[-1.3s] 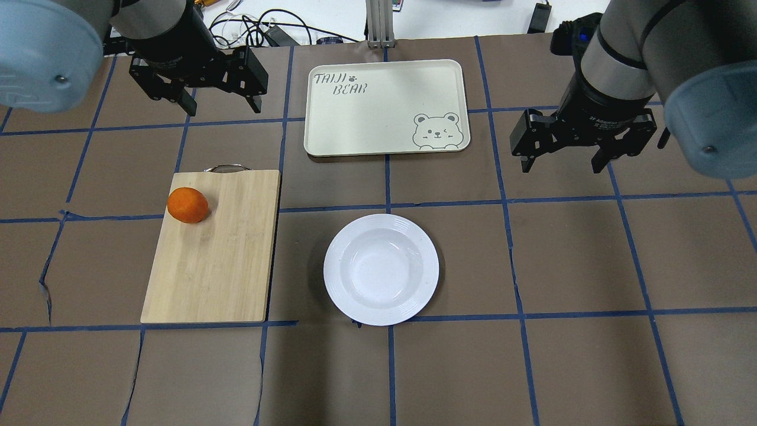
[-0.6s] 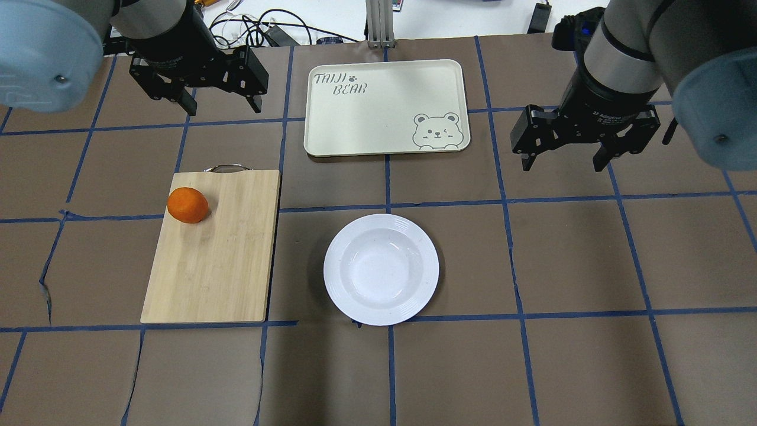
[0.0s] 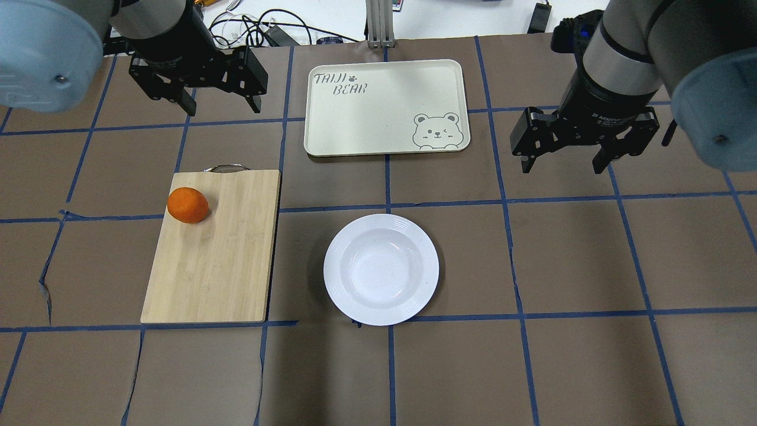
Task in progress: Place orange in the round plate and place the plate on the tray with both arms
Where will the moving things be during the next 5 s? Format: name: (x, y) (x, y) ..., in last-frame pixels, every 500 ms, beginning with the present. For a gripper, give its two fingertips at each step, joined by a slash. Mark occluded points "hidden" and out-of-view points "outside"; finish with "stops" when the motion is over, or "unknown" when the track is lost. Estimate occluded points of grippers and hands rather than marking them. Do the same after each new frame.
orange: (188, 205) (188, 205) (188, 205) (188, 205) (188, 205) (188, 205) (190, 203) (192, 202) (217, 206) (274, 219) (332, 232)
robot's left gripper: (196, 110)/(255, 107) (198, 109)/(256, 106) (198, 108)/(256, 105) (189, 104)/(244, 99) (183, 118)/(231, 114) (152, 167)/(199, 167) (161, 196)/(201, 198) (172, 202)/(206, 202) (177, 191)/(209, 190) (211, 176)/(246, 166) (309, 208)/(347, 199)

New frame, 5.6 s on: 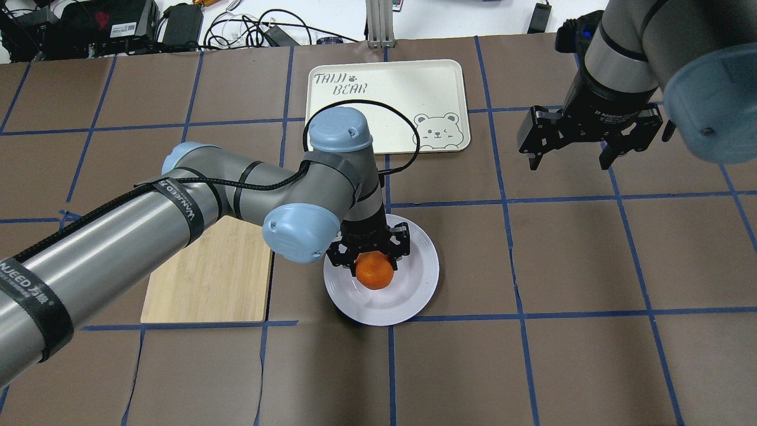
robot's left gripper: (356, 269)/(393, 263) (355, 272)/(399, 264) (322, 212)/(371, 200) (219, 141)/(277, 134) (175, 114)/(235, 104) stops
robot's right gripper: (534, 165)/(599, 164) (536, 170)/(600, 170) (528, 166)/(588, 167) (485, 166)/(535, 172) (440, 193)/(479, 204) (417, 207)/(452, 218) (401, 226)/(435, 234) (397, 235)/(426, 241) (399, 240)/(428, 246) (398, 249)/(421, 252) (404, 248)/(409, 249)

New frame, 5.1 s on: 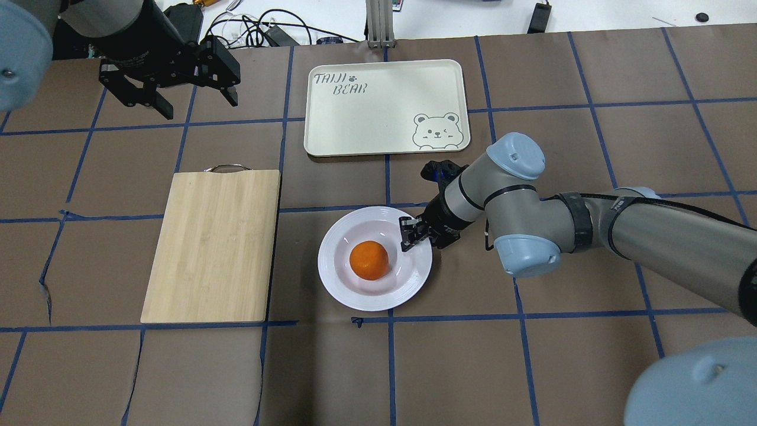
orange: (369, 260) (367, 234) (373, 195) (382, 152) (386, 115) (386, 99) stops
white round plate: (375, 258) (373, 233) (379, 193) (388, 151) (390, 114) (388, 97) stops
robot's right gripper: (404, 247)/(409, 248) (405, 225)/(408, 226) (407, 191)/(409, 191) (422, 149)/(425, 149) (422, 111)/(424, 112) (417, 99)/(419, 100) (417, 103)/(419, 104) (422, 101)/(427, 104) (422, 79)/(451, 93) (439, 62)/(475, 79) (483, 84)/(532, 96)

